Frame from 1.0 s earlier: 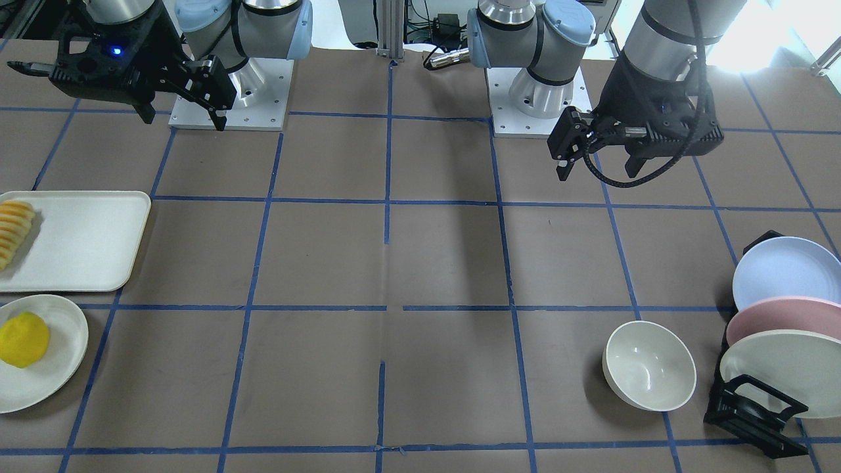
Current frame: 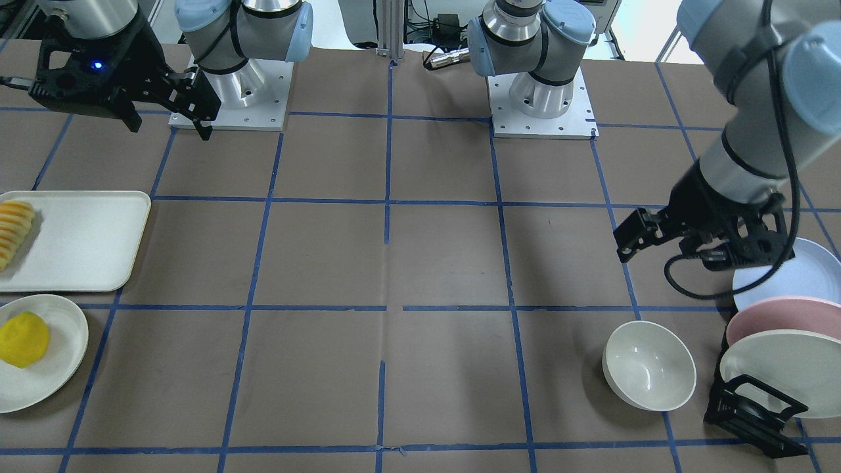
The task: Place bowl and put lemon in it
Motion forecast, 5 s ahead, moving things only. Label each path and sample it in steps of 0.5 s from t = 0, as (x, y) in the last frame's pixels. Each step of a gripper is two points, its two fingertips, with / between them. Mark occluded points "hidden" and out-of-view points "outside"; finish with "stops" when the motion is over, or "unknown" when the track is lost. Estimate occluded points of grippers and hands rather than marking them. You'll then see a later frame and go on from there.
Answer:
white bowl: (649, 365) (649, 365) (649, 365) (644, 362) (637, 359) (631, 356) (578, 337) (512, 315) (457, 307) (405, 301) (386, 300)
yellow lemon: (22, 339) (22, 339) (22, 339) (22, 339) (22, 339) (22, 339) (20, 338) (16, 337) (66, 316) (125, 291) (208, 281)
robot's left gripper: (680, 251)/(623, 257) (712, 333)/(658, 333) (699, 365)/(648, 361) (695, 367)/(654, 364) (676, 369)/(660, 367) (668, 365)/(668, 365) (629, 343)/(629, 343) (511, 316)/(511, 316) (436, 305)/(436, 305) (422, 307)/(421, 307) (463, 314)/(426, 308)
robot's right gripper: (203, 137)/(139, 128) (93, 179)/(30, 170) (14, 246)/outside (9, 293)/outside (27, 318)/outside (41, 329)/outside (44, 330)/outside (31, 320)/outside (52, 292)/(13, 291) (129, 273)/(88, 268) (242, 267)/(202, 261)

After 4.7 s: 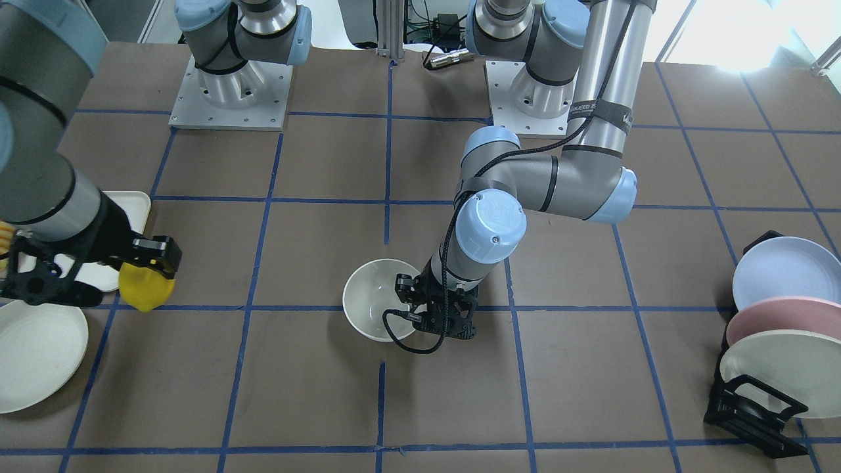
yellow lemon: (146, 282) (241, 280) (326, 286) (365, 292) (384, 294) stops
robot's left gripper: (427, 311)/(417, 309) (499, 306)/(448, 298) (592, 251)/(534, 244) (615, 205)/(553, 200) (608, 199)/(547, 194) (606, 199)/(545, 195) (609, 197)/(548, 193) stops
robot's right gripper: (170, 271)/(129, 265) (275, 266)/(235, 260) (345, 274)/(307, 271) (391, 286)/(356, 283) (398, 280)/(365, 277) (399, 288)/(368, 286) (399, 292)/(366, 289) (395, 292)/(345, 287) (312, 243)/(254, 234) (240, 161)/(179, 150) (239, 150)/(179, 139)

